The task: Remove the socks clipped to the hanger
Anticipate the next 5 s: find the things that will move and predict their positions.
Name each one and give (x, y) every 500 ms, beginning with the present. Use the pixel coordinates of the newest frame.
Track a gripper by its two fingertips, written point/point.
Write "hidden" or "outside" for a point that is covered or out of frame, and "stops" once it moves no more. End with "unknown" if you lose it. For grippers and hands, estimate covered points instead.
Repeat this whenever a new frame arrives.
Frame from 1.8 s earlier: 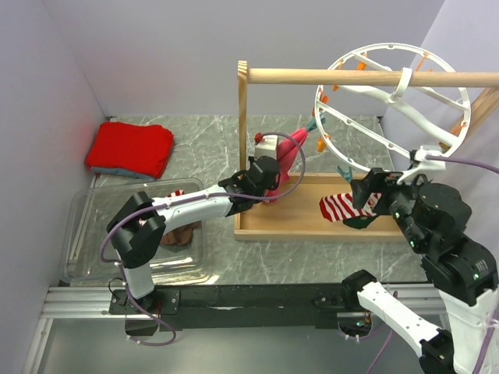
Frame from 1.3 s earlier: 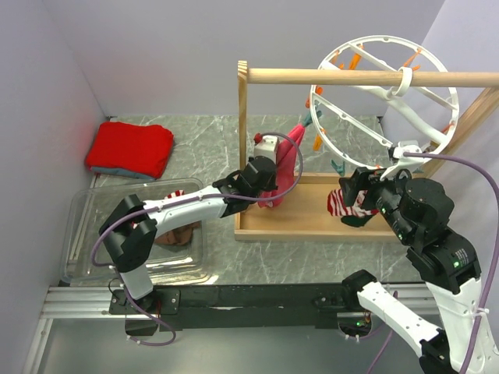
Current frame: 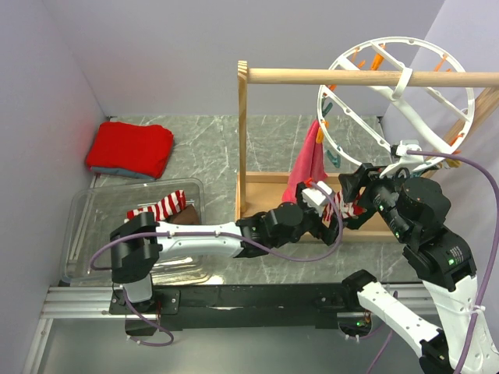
red and white striped sock: (343, 206) (343, 208) (344, 208) (344, 208) (332, 210) (267, 206) (202, 201) (183, 215) (169, 224) (162, 244) (157, 253)
green dotted sock: (363, 214) (363, 213) (361, 216) (361, 217) (361, 216) (359, 212) (356, 207) (356, 208) (355, 208) (354, 208) (350, 207)
robot's left gripper: (324, 201)/(347, 222) (341, 202)/(348, 209) (346, 210)/(346, 211) (347, 212)/(347, 213) (337, 218)/(337, 218) (296, 230)/(296, 231) (212, 206)/(212, 206) (173, 213)/(173, 212) (149, 218)/(171, 202) (166, 205)/(186, 196) (239, 204)/(249, 215)
robot's right gripper: (340, 175)/(361, 174) (342, 174)/(358, 173) (344, 172)/(356, 173) (346, 172)/(354, 172) (347, 172)/(354, 173) (347, 173)/(354, 173) (345, 172)/(352, 173) (343, 172)/(351, 172) (343, 172)/(350, 172) (342, 171)/(349, 172) (337, 171)/(344, 171)

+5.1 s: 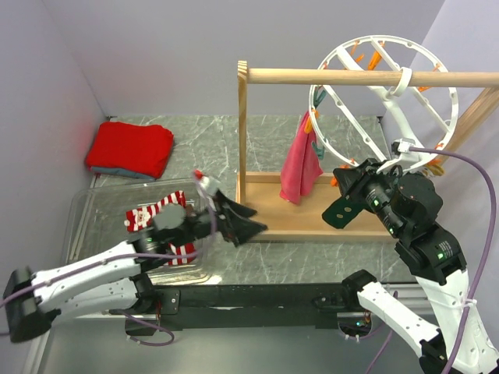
green dotted sock: (349, 207) (347, 209) (346, 211) (349, 214) (347, 219) (334, 223) (329, 231) (325, 243) (324, 245) (308, 264) (295, 281)
white round clip hanger: (384, 104) (381, 104) (379, 106) (382, 108) (390, 111) (400, 117) (399, 121) (398, 127) (394, 126) stops
pink cloth: (300, 162) (298, 161) (297, 160) (299, 161) (302, 165) (306, 170) (304, 172) (305, 172) (305, 169) stops
robot's left gripper: (257, 213)/(267, 226) (304, 212)/(325, 234) (332, 195)/(353, 217) (344, 208)/(353, 220) (340, 226)/(340, 226) (327, 233)/(327, 233) (315, 243)/(315, 243) (310, 269)/(310, 269) (309, 271)/(309, 271) stops
robot's right gripper: (335, 170)/(342, 171) (332, 170)/(339, 171) (333, 172)/(340, 172) (336, 173)/(342, 173) (333, 179)/(348, 179) (344, 189)/(367, 189) (357, 194)/(379, 194) (346, 190)/(367, 189) (341, 181)/(357, 178) (342, 178)/(350, 177) (347, 176)/(349, 176)

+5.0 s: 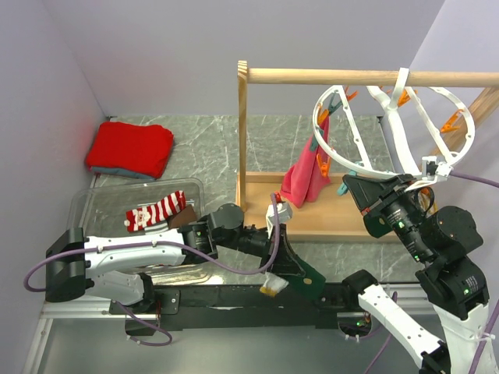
green dotted sock: (296, 280) (255, 244) (202, 214) (164, 212) (155, 217) (169, 222) (175, 223) stops
green dotted sock: (389, 214) (387, 213) (387, 212) (387, 212) (386, 212) (386, 212) (382, 211) (372, 204) (369, 205) (368, 209) (374, 212)
white round clip hanger: (394, 127) (395, 127) (396, 126) (396, 124) (395, 124) (395, 124) (389, 121) (373, 114) (366, 111) (365, 114) (365, 116)
pink cloth: (306, 168) (307, 168) (307, 167) (307, 167) (307, 167) (307, 167) (306, 163) (299, 152) (295, 147) stops
robot's left gripper: (305, 271)/(305, 272) (264, 233)/(264, 233) (201, 202)/(201, 202) (148, 203)/(166, 189) (138, 204)/(160, 186) (147, 214)/(171, 195) (202, 205)/(216, 203) (283, 225)/(297, 239) (312, 213)/(335, 232) (344, 200)/(365, 223) (363, 189)/(383, 213)
robot's right gripper: (347, 176)/(349, 176) (347, 178)/(351, 177) (346, 178)/(350, 178) (345, 178)/(349, 178) (345, 178)/(349, 178) (346, 178)/(349, 178) (343, 176)/(347, 176) (330, 171)/(333, 171) (328, 170)/(331, 170) (330, 173)/(333, 173) (332, 175)/(335, 175)

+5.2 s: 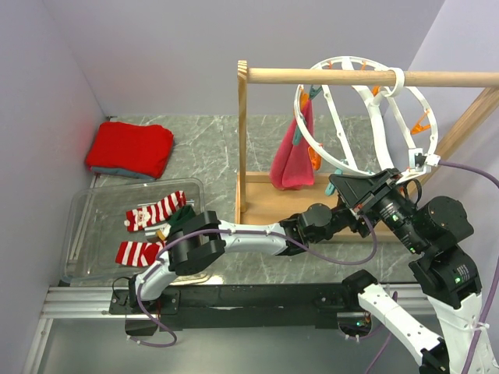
green dotted sock: (376, 213) (387, 220) (378, 209) (382, 215) (376, 222) (362, 226) (351, 226) (340, 227) (307, 226) (253, 224) (198, 223)
white round clip hanger: (366, 117) (366, 117) (367, 118) (370, 120) (379, 123) (382, 127) (385, 128) (388, 130) (388, 128) (386, 125) (384, 122)
pink cloth: (293, 150) (293, 151) (293, 152) (293, 154) (295, 158) (300, 160) (307, 158) (314, 156) (318, 154) (322, 150) (327, 146)
robot's left gripper: (368, 193)/(385, 214) (383, 217)/(383, 217) (362, 191)/(378, 215) (383, 196)/(393, 221) (386, 222)/(386, 223) (361, 226)/(361, 227) (347, 239)/(347, 240) (339, 239)/(338, 240) (334, 243)/(333, 245) (299, 250)/(299, 251) (205, 205)/(205, 205)
robot's right gripper: (332, 176)/(334, 176) (332, 177)/(334, 176) (333, 177)/(335, 177) (335, 178)/(337, 178) (337, 180)/(342, 180) (346, 199)/(363, 195) (376, 209)/(393, 204) (367, 193)/(388, 190) (368, 179)/(371, 178) (359, 178)/(361, 178) (352, 179)/(355, 179)

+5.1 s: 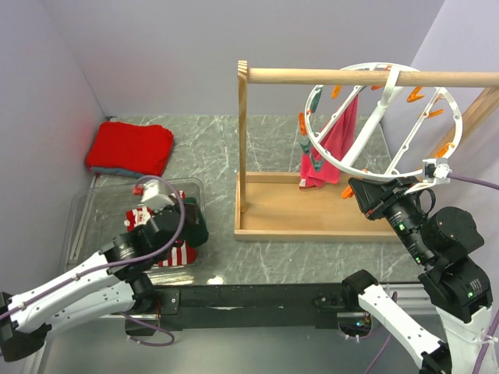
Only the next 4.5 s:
green dotted sock: (190, 223) (179, 226) (179, 228) (178, 230) (178, 232) stops
pink cloth: (327, 146) (327, 144) (325, 142) (323, 145) (322, 149) (320, 153) stops
robot's left gripper: (195, 205)/(195, 205) (153, 222)/(176, 204) (160, 223)/(185, 209) (169, 229)/(196, 220) (162, 221)/(191, 212) (178, 218)/(197, 211) (205, 224)/(221, 220) (217, 237)/(225, 238) (219, 240)/(224, 244) (219, 239)/(223, 244)
robot's right gripper: (352, 179)/(355, 179) (350, 179)/(354, 179) (346, 184)/(356, 184) (347, 191)/(357, 191) (346, 194)/(356, 193) (328, 222)/(350, 215) (294, 235)/(309, 230) (271, 235)/(282, 233) (291, 219)/(299, 220) (293, 218)/(303, 223)

